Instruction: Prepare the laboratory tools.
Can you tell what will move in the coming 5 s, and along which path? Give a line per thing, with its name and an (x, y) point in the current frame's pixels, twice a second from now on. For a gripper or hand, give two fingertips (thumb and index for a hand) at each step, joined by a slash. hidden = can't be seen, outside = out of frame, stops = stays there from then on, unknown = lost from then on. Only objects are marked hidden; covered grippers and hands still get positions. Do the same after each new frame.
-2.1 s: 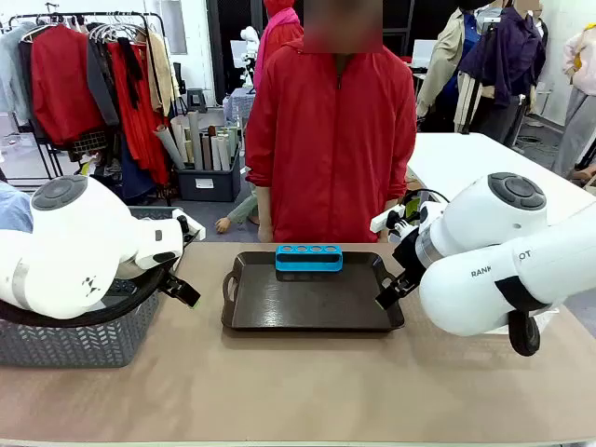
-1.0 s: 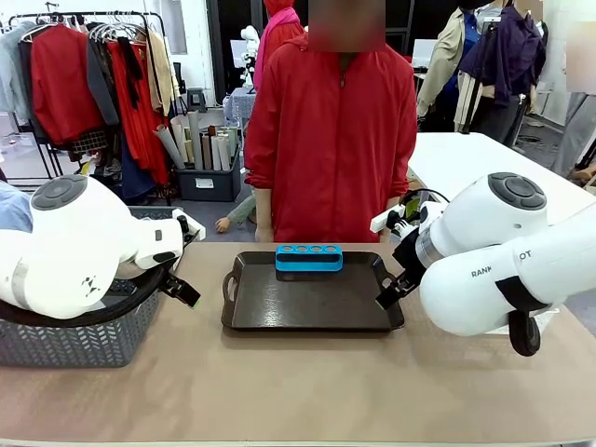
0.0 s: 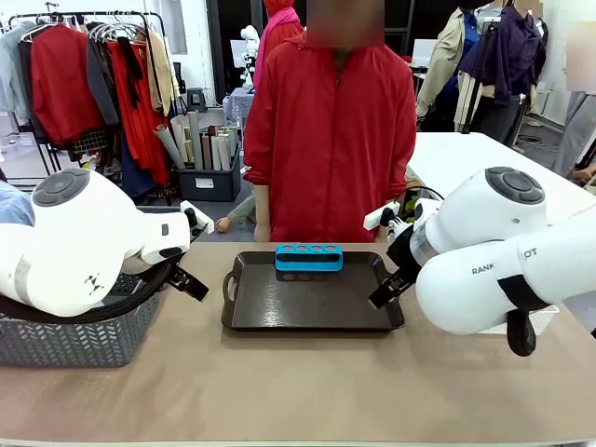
hand on the left: (270, 250)/(264, 262) (271, 250)/(265, 263) (270, 253)/(265, 265) (268, 253)/(262, 266) (266, 254)/(261, 266) (264, 254)/(259, 266) (263, 255)/(257, 267) stops
robot's left gripper: (203, 299)/(173, 279) (212, 286)/(186, 262) (214, 273)/(191, 248) (217, 276)/(194, 250) (225, 275)/(208, 248) (210, 271)/(200, 246) (204, 273)/(195, 249) (205, 275)/(196, 251) (166, 282)/(172, 264) (152, 218)/(152, 208) (144, 180)/(138, 164)
robot's right gripper: (406, 283)/(377, 305) (399, 272)/(367, 291) (409, 254)/(378, 273) (408, 256)/(377, 275) (409, 254)/(380, 272) (409, 236)/(388, 250) (411, 235)/(389, 249) (411, 235)/(389, 249) (405, 232)/(386, 246) (422, 184)/(410, 195) (454, 145)/(448, 154)

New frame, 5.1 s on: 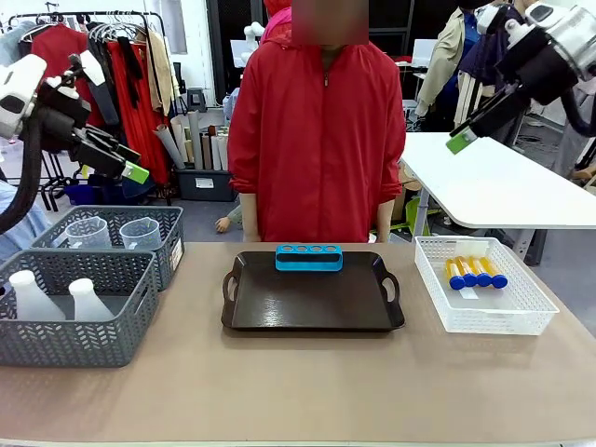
yellow test tube with blue cap: (453, 274) (453, 274) (453, 274) (453, 274) (453, 274) (453, 274) (453, 272) (445, 247) (397, 155) (336, 92) (327, 65)
hand on the right: (374, 258)/(379, 270) (371, 257)/(375, 269) (373, 254)/(378, 267) (387, 256)/(394, 268) (414, 264)/(424, 275) (442, 271)/(455, 282) (445, 277)/(462, 283) (441, 237)/(458, 243) (401, 132)/(413, 140) (335, 68)/(343, 75) (327, 40)/(335, 42)
robot's left gripper: (144, 177)/(138, 158) (144, 166)/(137, 146) (132, 138)/(128, 116) (133, 134)/(129, 113) (133, 134)/(129, 113) (128, 138)/(126, 118) (93, 164)/(92, 143) (89, 189)/(84, 170) (90, 190)/(86, 170) (69, 235)/(56, 213) (76, 302)/(51, 280)
robot's right gripper: (456, 139)/(451, 147) (468, 122)/(468, 132) (473, 129)/(474, 141) stops

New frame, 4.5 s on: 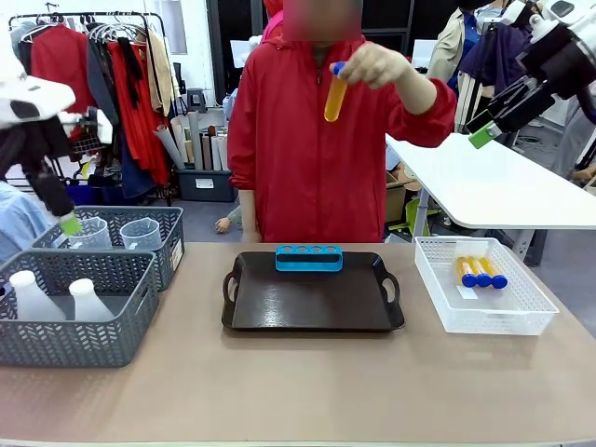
translucent white conical flask: (92, 308) (92, 308) (92, 308) (92, 308) (92, 308) (92, 308) (93, 307) (82, 241) (69, 160) (81, 114) (118, 99)
yellow test tube with blue cap: (336, 92) (327, 65) (318, 38) (324, 110) (332, 196) (333, 239) (332, 247) stops
hand on the left: (259, 253)/(253, 265) (258, 255)/(252, 267) (256, 256)/(251, 268) (255, 257)/(249, 269) (253, 257)/(248, 269) (248, 256)/(243, 268) (247, 255)/(241, 267) (251, 256)/(245, 268) (255, 256)/(250, 268) (264, 252)/(259, 264) (265, 251)/(259, 263)
hand on the right: (335, 68)/(343, 75) (327, 40)/(335, 42) (318, 13)/(327, 10) (322, 86)/(329, 87) (330, 176)/(338, 180) (329, 221)/(337, 227) (329, 219)/(348, 232) (344, 233)/(359, 246) (362, 252)/(368, 264) (370, 250)/(374, 263) (399, 259)/(409, 270)
robot's left gripper: (69, 235)/(56, 213) (76, 302)/(51, 280) (99, 302)/(68, 286) (92, 300)/(56, 288) (99, 305)/(63, 294) (90, 301)/(71, 294) (88, 298)/(72, 293) (69, 243)/(53, 237) (54, 142)/(40, 134) (64, 88)/(53, 82) (65, 93)/(54, 86)

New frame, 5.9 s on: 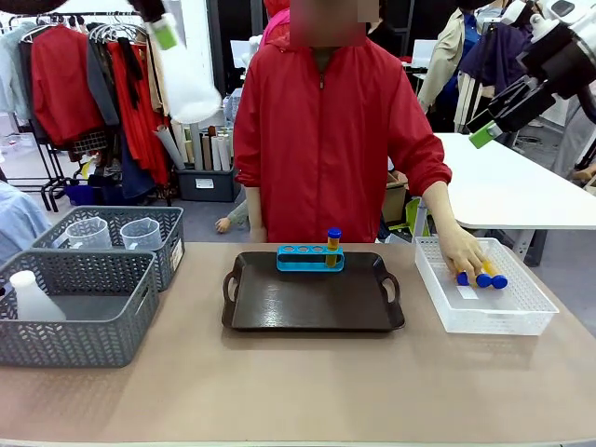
translucent white conical flask: (185, 74) (305, 108) (342, 162) (348, 197) (346, 227) (345, 257) (336, 276) (340, 277) (345, 283) stops
yellow test tube with blue cap: (461, 271) (456, 237) (393, 133) (365, 83) (346, 46) (326, 10) (323, 3) (319, 6) (315, 12) (311, 19) (312, 79)
hand on the right: (453, 274)/(471, 282) (447, 230)/(468, 232) (396, 113)/(402, 122) outside outside outside outside outside outside (314, 2)/(322, 0) (311, 57)/(318, 56)
robot's left gripper: (175, 45)/(168, 37) (291, 83)/(287, 71) (340, 148)/(340, 133) (341, 154)/(341, 139) (350, 188)/(352, 173) (351, 241)/(355, 228) (338, 262)/(342, 250) (341, 261)/(344, 250) (347, 269)/(349, 259) (341, 264)/(345, 245) (328, 246)/(330, 223)

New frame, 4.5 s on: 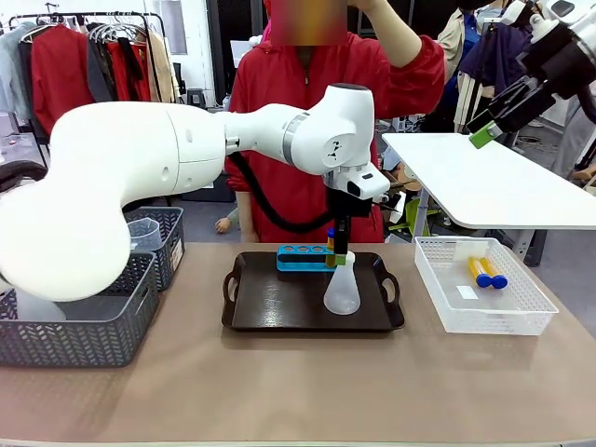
yellow test tube with blue cap: (311, 19) (312, 79) (317, 178) (317, 221) (318, 242) (318, 248) stops
hand on the right: (314, 2)/(322, 0) (311, 57)/(318, 56) (316, 159)/(324, 165) (314, 200)/(321, 208) (313, 216)/(324, 225) (332, 218)/(348, 227) (380, 224)/(394, 230) (433, 231)/(447, 234) (453, 256)/(473, 261) (459, 267)/(480, 274) (466, 273)/(485, 279)
robot's left gripper: (341, 264)/(345, 245) (328, 246)/(330, 223) (283, 224)/(282, 203) (218, 212)/(208, 194) (183, 218)/(161, 205) (186, 219)/(164, 205) (164, 211)/(139, 201) (128, 227)/(94, 222) (111, 237)/(74, 236) (99, 236)/(61, 238) (100, 239)/(63, 241)

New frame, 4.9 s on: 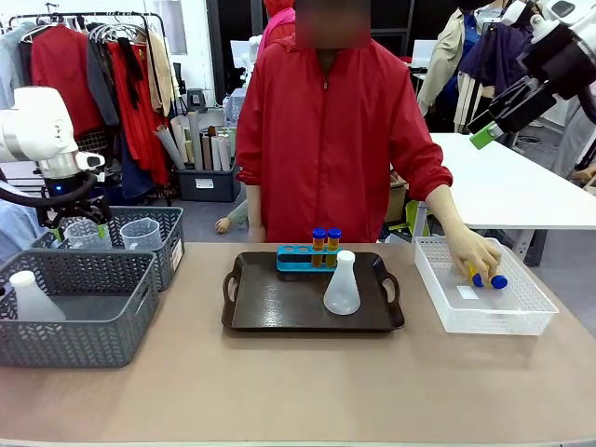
clear plastic measuring cup: (89, 240) (89, 240) (91, 240) (91, 236) (101, 209) (109, 151) (108, 122) (108, 119) (126, 104) (139, 66) (186, 68)
yellow test tube with blue cap: (475, 272) (474, 263) (464, 237) (458, 212) (453, 204) (380, 142) (340, 89) (331, 30) (328, 2) stops
hand on the right: (466, 276)/(485, 282) (466, 264)/(485, 269) (467, 228)/(482, 236) (464, 201)/(477, 214) (449, 192)/(468, 197) (375, 125)/(386, 123) (335, 71)/(341, 64) (331, 5)/(339, 2) outside outside outside
robot's left gripper: (99, 238)/(62, 240) (100, 245)/(64, 245) (90, 245)/(71, 244) (83, 243)/(77, 243) (89, 216)/(83, 216) (92, 157)/(88, 156) (82, 123)/(78, 121) (81, 121)/(77, 119) (98, 106)/(95, 105) (108, 70)/(106, 67) (156, 68)/(155, 66)

